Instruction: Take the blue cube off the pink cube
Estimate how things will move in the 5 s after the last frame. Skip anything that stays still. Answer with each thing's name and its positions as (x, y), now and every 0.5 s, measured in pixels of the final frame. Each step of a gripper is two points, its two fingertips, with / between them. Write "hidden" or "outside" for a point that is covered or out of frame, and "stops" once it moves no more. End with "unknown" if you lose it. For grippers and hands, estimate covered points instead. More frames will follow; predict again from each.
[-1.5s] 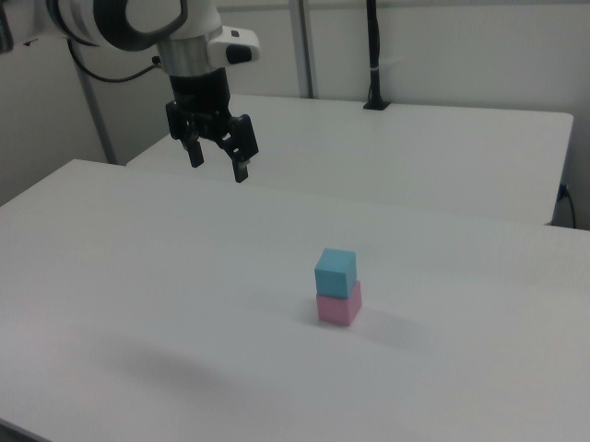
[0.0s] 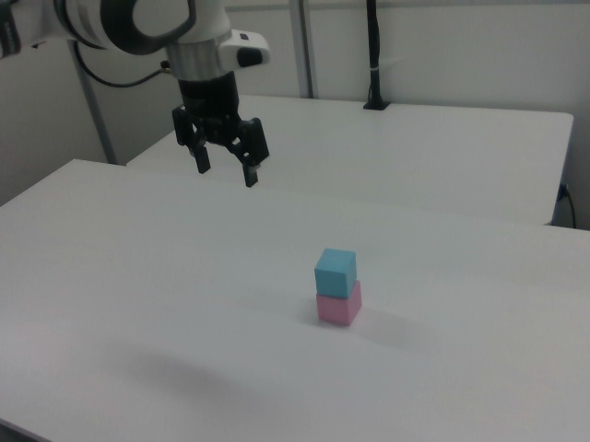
blue cube: (336, 273) (336, 273) (336, 273) (336, 273) (333, 264) (318, 255) (281, 245) (255, 245) (248, 260) (245, 266) (245, 266)
gripper: (251, 183)/(207, 172) (317, 220)/(265, 217) (345, 253)/(299, 247) (354, 267)/(311, 260) (344, 273)/(312, 267) (336, 253)/(311, 249) (285, 236)/(265, 230) (258, 251)/(239, 246) (253, 266)/(233, 261) (262, 248)/(231, 241) (255, 199)/(223, 191)

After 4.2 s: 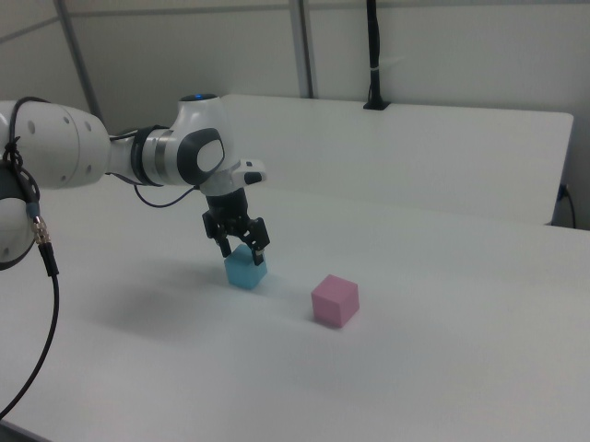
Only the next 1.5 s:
gripper: (258, 263)/(229, 256) (263, 229)/(231, 222) (240, 184)/(207, 176) (233, 176)/(192, 172)

